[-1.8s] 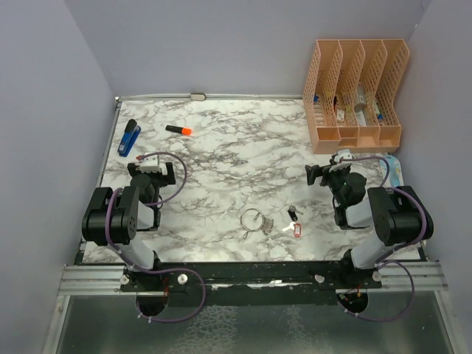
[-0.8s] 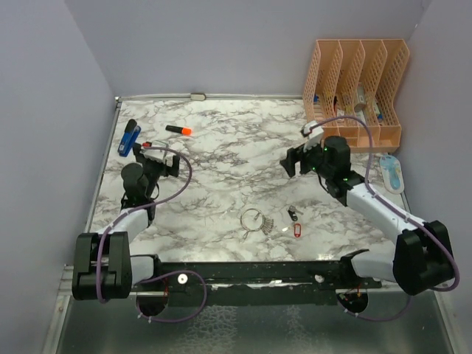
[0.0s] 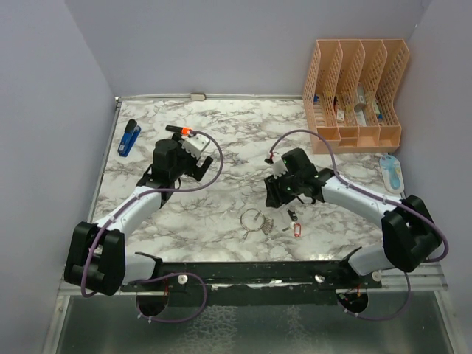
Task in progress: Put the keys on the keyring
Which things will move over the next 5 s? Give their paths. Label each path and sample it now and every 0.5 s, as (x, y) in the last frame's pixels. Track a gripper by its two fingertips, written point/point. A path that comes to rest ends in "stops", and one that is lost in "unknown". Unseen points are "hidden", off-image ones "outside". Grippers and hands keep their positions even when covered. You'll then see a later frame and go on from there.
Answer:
large metal keyring with clips: (255, 222) (255, 222) (252, 220) (246, 209) (243, 200) (243, 199) (243, 199) (243, 199) (243, 199) (245, 201) (246, 205)
robot's left gripper: (187, 147)/(207, 163) (184, 148)/(204, 164) (183, 148)/(203, 164) (180, 147)/(201, 162) (163, 142)/(186, 155) (156, 140)/(180, 151) (158, 141)/(182, 152) stops
robot's right gripper: (267, 204)/(274, 199) (267, 217)/(272, 215) (267, 221)/(272, 219) (258, 205)/(262, 202) (249, 175)/(258, 164) (247, 175)/(254, 173) (250, 192)/(256, 191) (246, 187)/(251, 186) (248, 186)/(253, 186) (250, 189)/(254, 188) (245, 190)/(249, 188)

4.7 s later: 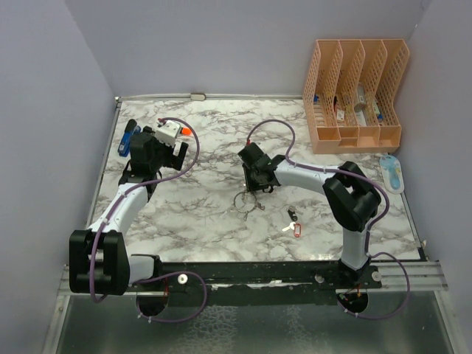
robot's right gripper: (249, 189)/(254, 188) (240, 192)/(242, 190) (234, 197)/(237, 191) (240, 187)/(243, 183) (238, 193)/(241, 190) (240, 194)/(242, 191) (238, 195)/(242, 191) (237, 193)/(241, 189) (238, 196)/(241, 193) (238, 195)/(239, 193) (243, 194)/(248, 190)

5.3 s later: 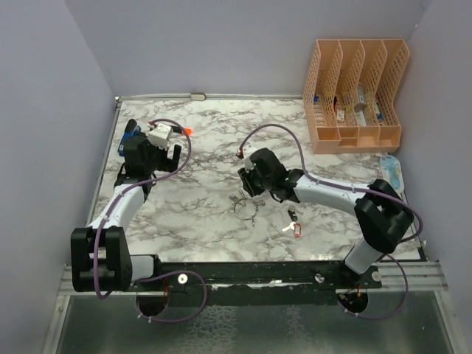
large metal keyring with clips: (246, 209) (246, 209) (246, 209) (244, 206) (240, 201) stops
robot's right gripper: (244, 188)/(249, 184) (256, 208)/(259, 206) (250, 225)/(254, 223) (254, 223)/(255, 223) (241, 196)/(243, 195) (238, 178)/(240, 177) (238, 212)/(240, 210) (241, 211)/(244, 209) (236, 214)/(239, 212) (242, 210)/(244, 205) (240, 212)/(240, 205)

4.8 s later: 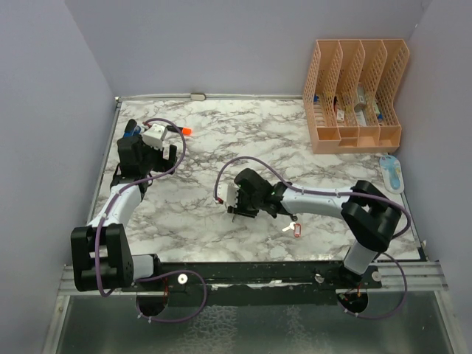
large metal keyring with clips: (237, 203) (237, 203) (237, 205) (223, 227) (213, 246) (213, 246) (213, 246) (232, 211) (234, 208) stops
robot's left gripper: (154, 150)/(177, 158) (154, 151)/(177, 158) (154, 151)/(177, 158) (154, 151)/(177, 158) (153, 151)/(176, 158) (132, 147)/(157, 151) (129, 148)/(155, 151) (134, 147)/(159, 151) (139, 148)/(163, 153) stops
robot's right gripper: (240, 212)/(241, 204) (237, 209)/(237, 208) (237, 215)/(237, 214) (231, 193)/(231, 193) (228, 204)/(229, 203) (219, 240)/(221, 236) (216, 236)/(218, 233) (237, 205)/(240, 202) (244, 203)/(246, 201) (226, 207)/(227, 204) (222, 207)/(222, 204)

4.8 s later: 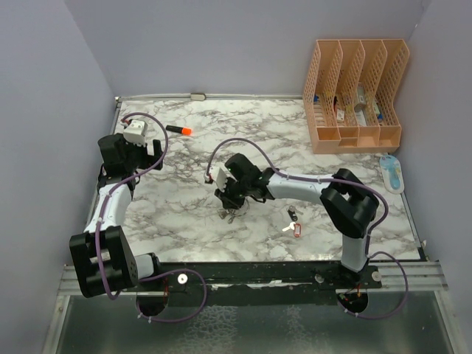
large metal keyring with clips: (235, 208) (235, 208) (235, 209) (235, 209) (236, 209) (238, 209) (239, 209) (260, 191) (304, 168) (316, 162) (320, 164)
robot's left gripper: (140, 149)/(164, 153) (140, 149)/(164, 153) (140, 149)/(164, 154) (140, 150)/(164, 154) (140, 150)/(164, 154) (141, 150)/(165, 154) (144, 150)/(167, 155) (199, 141)/(217, 155) (247, 164)/(262, 181) (255, 184)/(270, 198) (269, 187)/(284, 206)
robot's right gripper: (223, 207)/(224, 204) (220, 211)/(221, 208) (219, 210)/(219, 208) (220, 208)/(221, 206) (223, 207)/(224, 205) (227, 208)/(227, 206) (227, 207)/(227, 207) (261, 185)/(262, 185) (304, 146)/(304, 146) (325, 151)/(325, 151) (326, 153)/(326, 153)

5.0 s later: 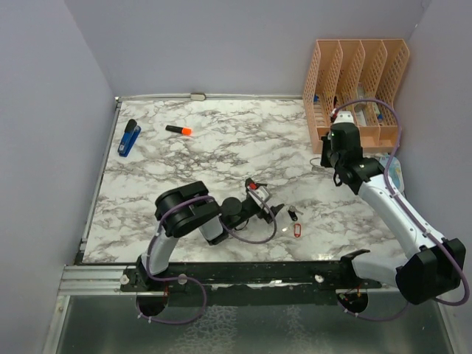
large metal keyring with clips: (320, 164) (319, 175) (319, 179) (319, 178) (319, 177) (319, 173) (319, 173) (311, 166) (306, 162) (315, 170) (314, 174)
key with black tag: (294, 213) (294, 213) (294, 213) (294, 214) (294, 214) (292, 211) (288, 208) (279, 203) stops
robot's left gripper: (268, 185)/(284, 204) (273, 188)/(287, 207) (280, 193)/(293, 213) (290, 190)/(301, 210) (291, 193)/(299, 206) (292, 196)/(297, 204) (292, 199)/(292, 199) (269, 145)/(269, 145) (253, 153)/(257, 156) (276, 183)/(279, 194) (276, 189)/(279, 200)
robot's right gripper: (326, 153)/(326, 153) (325, 160)/(325, 160) (325, 161)/(326, 161) (326, 160)/(326, 160) (325, 159)/(326, 159) (325, 159)/(326, 159) (325, 161)/(326, 161) (319, 152)/(319, 152) (312, 149)/(313, 149) (322, 160)/(323, 160) (321, 163)/(322, 163)

